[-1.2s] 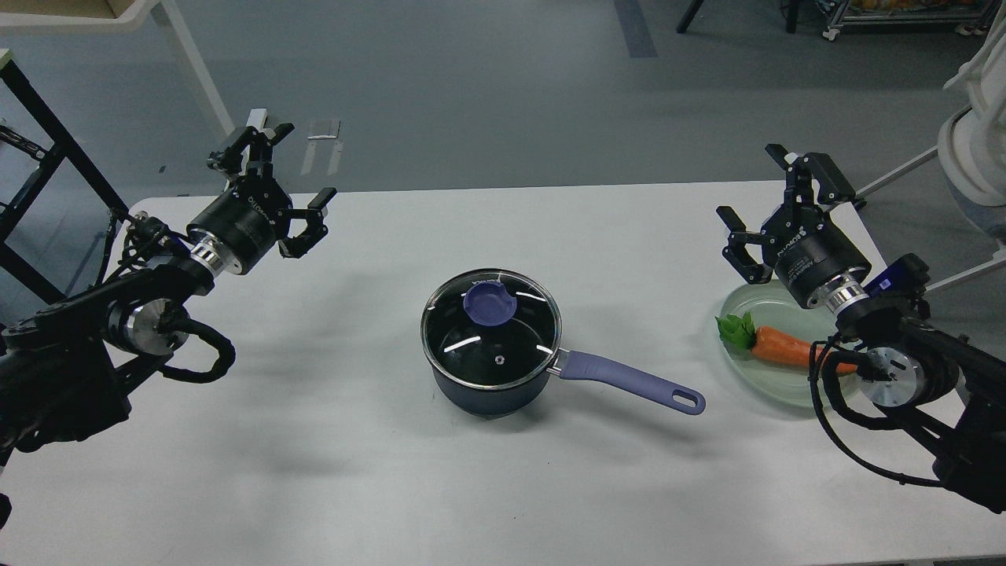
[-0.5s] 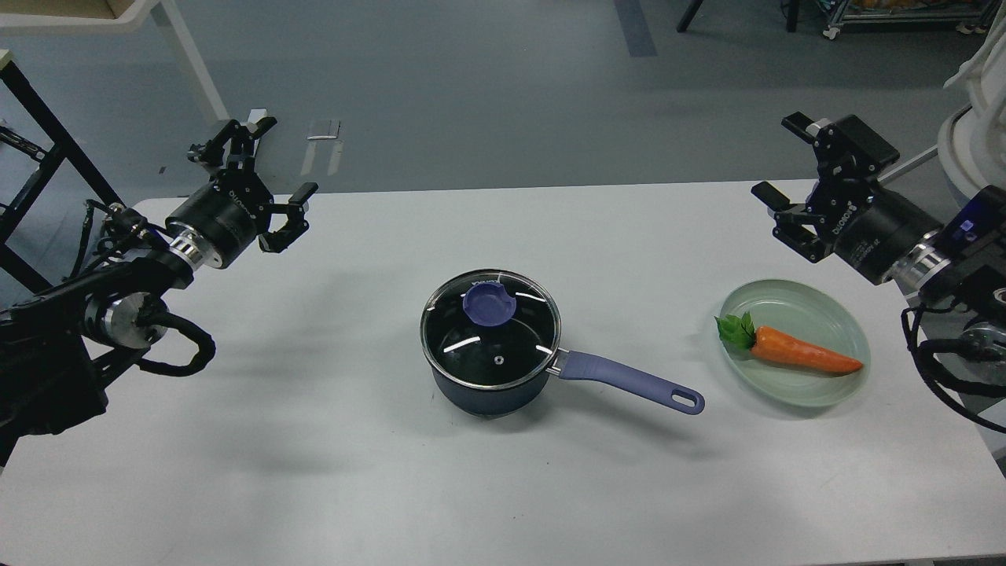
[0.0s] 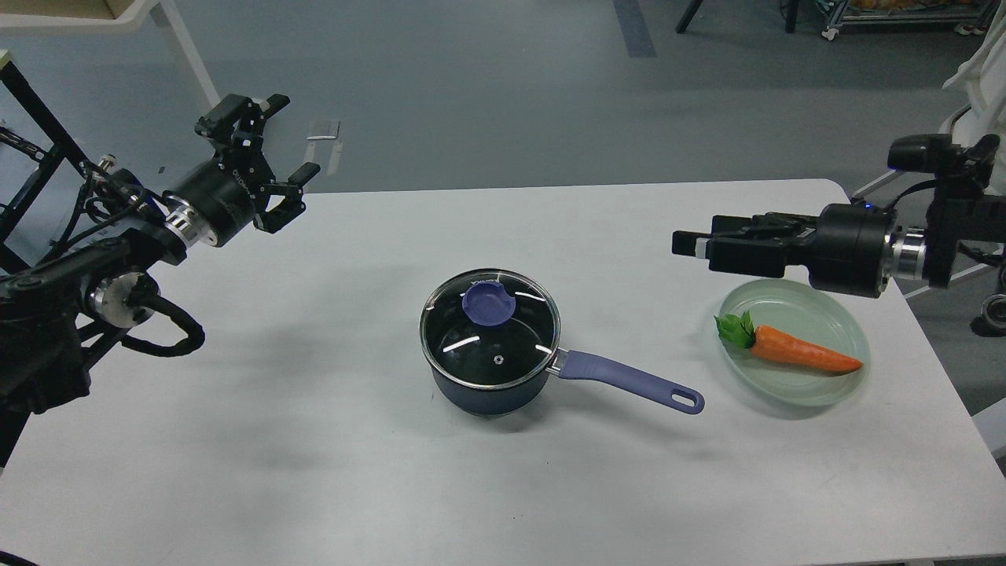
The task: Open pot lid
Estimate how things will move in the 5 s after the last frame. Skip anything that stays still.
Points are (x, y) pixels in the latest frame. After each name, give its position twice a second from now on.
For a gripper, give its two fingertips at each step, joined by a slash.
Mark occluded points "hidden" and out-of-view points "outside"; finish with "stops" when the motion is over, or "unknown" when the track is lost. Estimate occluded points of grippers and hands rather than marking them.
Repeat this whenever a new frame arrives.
glass pot lid with purple knob: (490, 329) (490, 329) (490, 329) (490, 329) (494, 330) (497, 332) (497, 332) (497, 332) (497, 332) (443, 311) (364, 286)
robot's left gripper: (281, 99)/(310, 161) (305, 101)/(334, 164) (312, 101)/(341, 165) (318, 99)/(342, 162) (327, 100)/(341, 162) (442, 180)/(402, 172) (509, 310)/(483, 250) (506, 340)/(480, 283) (504, 328)/(483, 287) (504, 319)/(494, 299) (435, 273)/(423, 251)
robot's right gripper: (673, 246)/(708, 230) (616, 383)/(633, 336) (605, 396)/(617, 353) (611, 401)/(619, 370) (623, 400)/(629, 381) stops

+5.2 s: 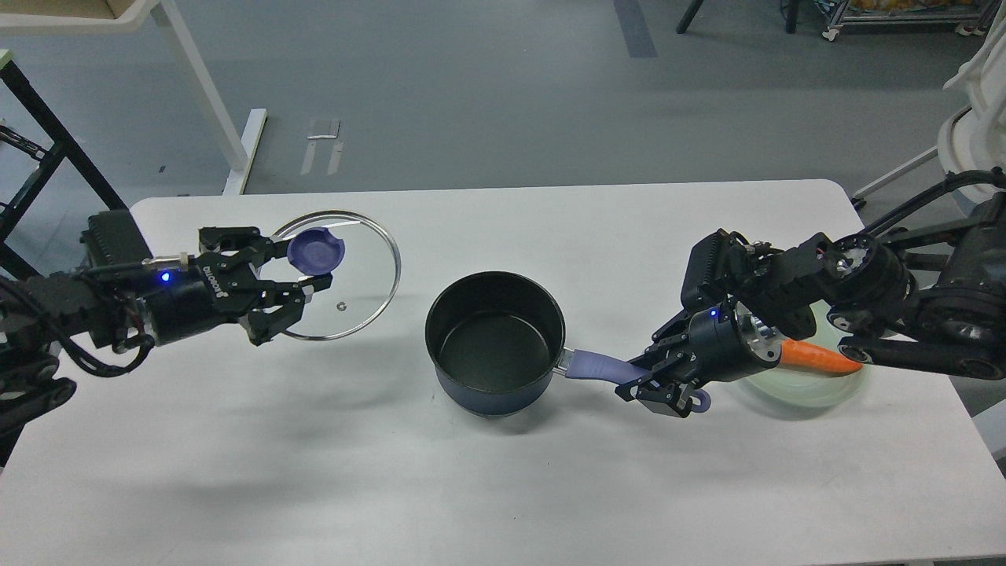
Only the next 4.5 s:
glass pot lid with purple knob: (330, 275) (245, 331) (218, 363) (220, 379) (218, 365) stops
robot's left gripper: (345, 264)/(331, 242) (232, 337)/(214, 320) (210, 375)/(188, 359) (219, 391)/(172, 358) (215, 332)/(163, 304) (195, 227)/(149, 239) (200, 81)/(235, 150) (212, 50)/(253, 120) (242, 62)/(281, 130) (285, 126)/(327, 185)
robot's right gripper: (623, 395)/(629, 376) (626, 393)/(632, 374) (626, 393)/(633, 374) (626, 393)/(632, 374) (626, 393)/(632, 373) (627, 393)/(634, 373) (626, 397)/(635, 368) (622, 316)/(651, 267) (672, 76)/(685, 123) (751, 110)/(715, 171)

